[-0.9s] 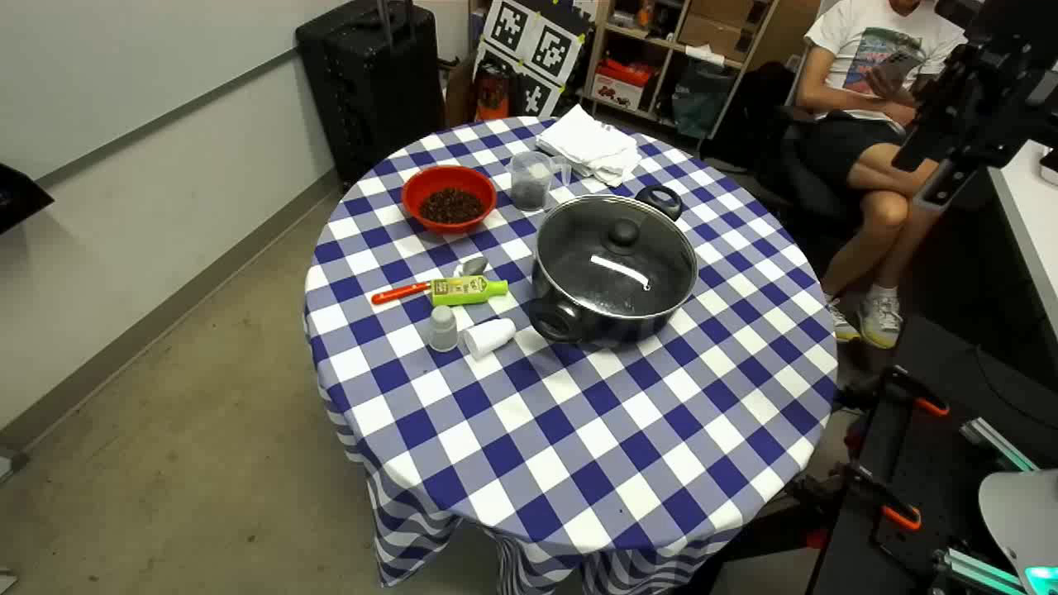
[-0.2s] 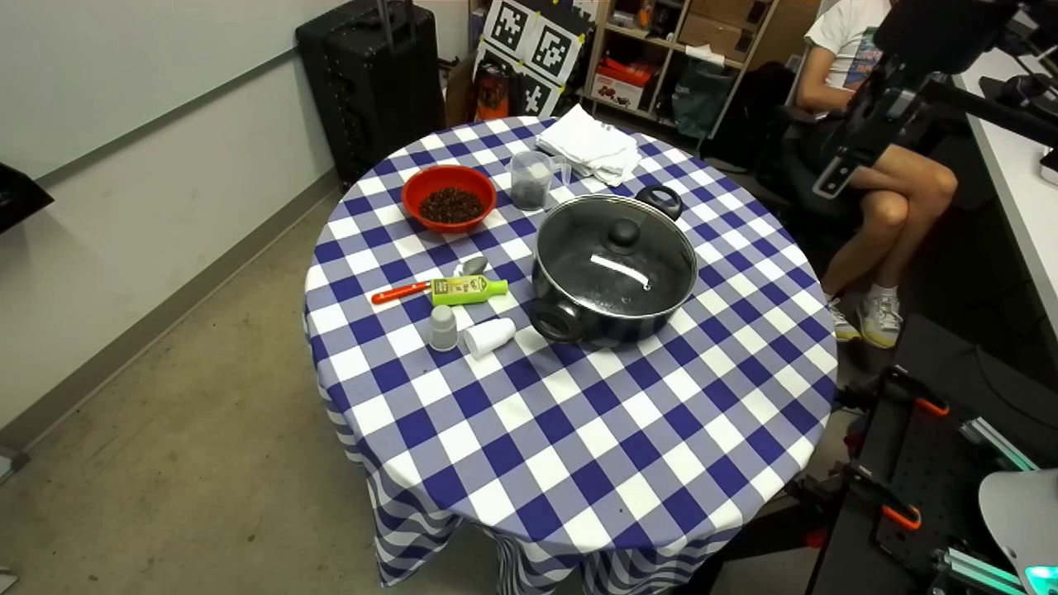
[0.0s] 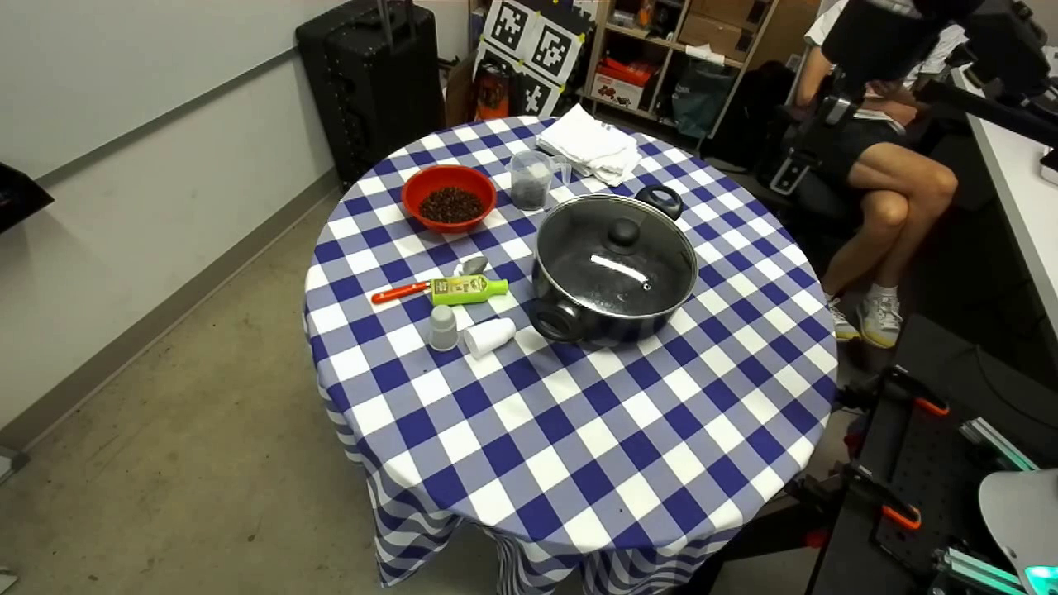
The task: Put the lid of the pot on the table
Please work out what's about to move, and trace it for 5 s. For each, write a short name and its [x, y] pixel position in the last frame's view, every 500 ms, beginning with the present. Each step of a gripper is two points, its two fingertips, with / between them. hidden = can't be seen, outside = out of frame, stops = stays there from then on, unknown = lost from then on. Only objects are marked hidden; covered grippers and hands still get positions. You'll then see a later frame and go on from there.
glass pot lid with black knob: [617, 256] [617, 256] [617, 256] [617, 256] [617, 256] [617, 256] [617, 256] [618, 225] [666, 183] [761, 177] [811, 243]
gripper: [795, 152]/[781, 188] [722, 139]/[699, 175] [671, 159]/[647, 194] [649, 187]/[624, 220] [639, 205]/[614, 238] [634, 215]/[608, 246] [630, 227]/[614, 244] [629, 223]/[615, 239] [667, 131]/[655, 146] [822, 148]/[806, 157] [892, 231]/[874, 234]

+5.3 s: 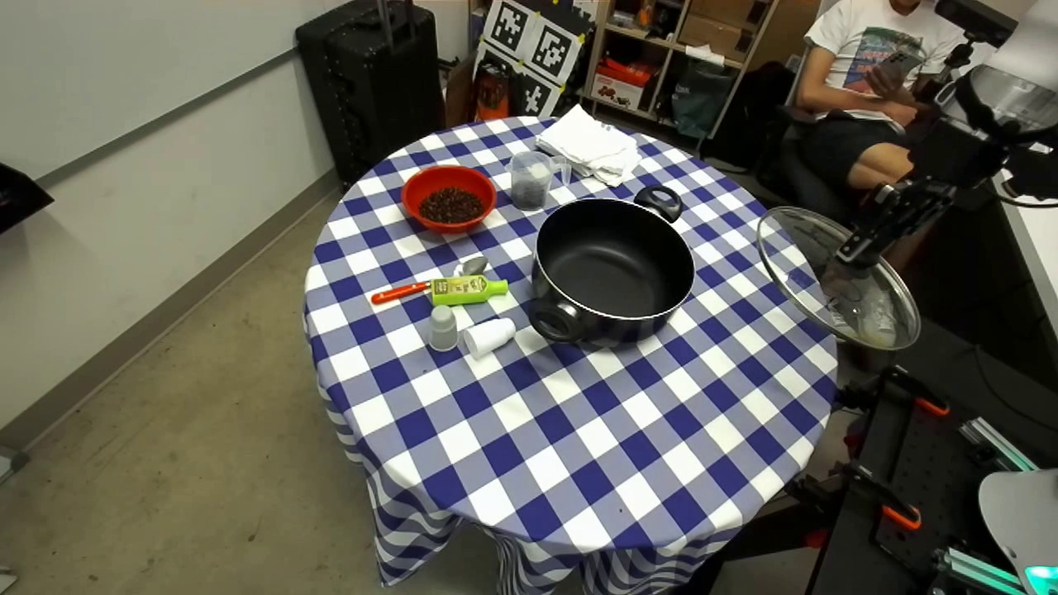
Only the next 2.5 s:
glass pot lid with black knob: [838, 278] [796, 307] [769, 297] [760, 298] stops
gripper: [863, 256]/[843, 257] [818, 289]/[796, 288] [788, 276]/[765, 276] [776, 280]/[754, 279] [775, 286]/[752, 286] [783, 281]/[742, 280]

